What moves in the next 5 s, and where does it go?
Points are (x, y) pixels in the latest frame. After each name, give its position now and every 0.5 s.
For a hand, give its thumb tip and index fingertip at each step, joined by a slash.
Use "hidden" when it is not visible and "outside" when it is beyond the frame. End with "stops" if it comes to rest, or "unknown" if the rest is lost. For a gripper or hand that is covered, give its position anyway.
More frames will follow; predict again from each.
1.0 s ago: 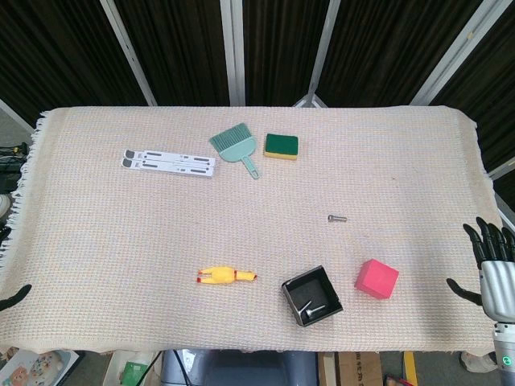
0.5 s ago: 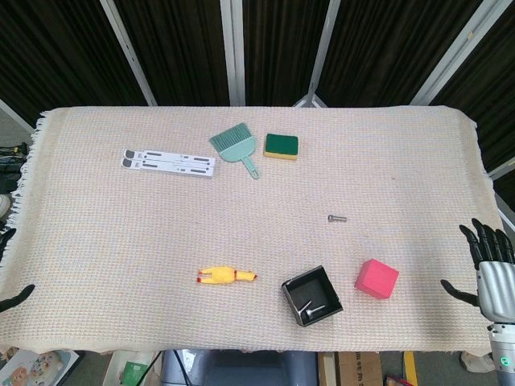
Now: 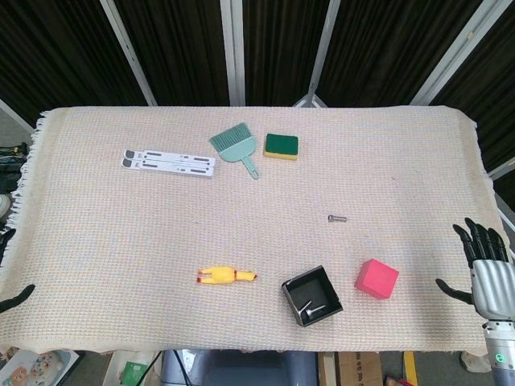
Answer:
right robot hand: (437, 280)/(454, 225) (418, 276)/(430, 222) (383, 247)/(385, 194) (346, 228)/(347, 193) (341, 220)/(345, 199) (340, 224)/(344, 207) (341, 224)/(345, 210) (343, 225)/(346, 213) stops

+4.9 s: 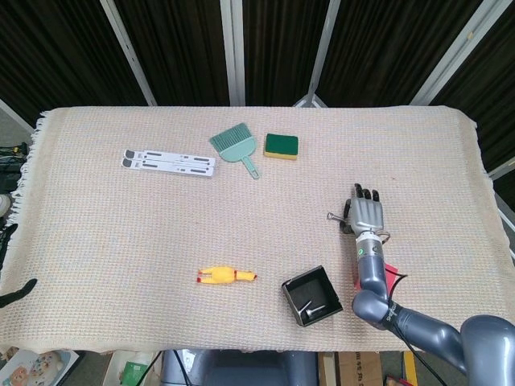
right robot hand: (342, 223)/(344, 217) (338, 218)/(341, 212) (336, 216)/(339, 211) (336, 217)/(338, 212) (335, 218)/(337, 212) (334, 218)/(337, 212) (334, 217)/(335, 210) (334, 218)/(334, 205) (335, 228)/(333, 188) (376, 219)/(386, 161) (421, 256)/(443, 196)

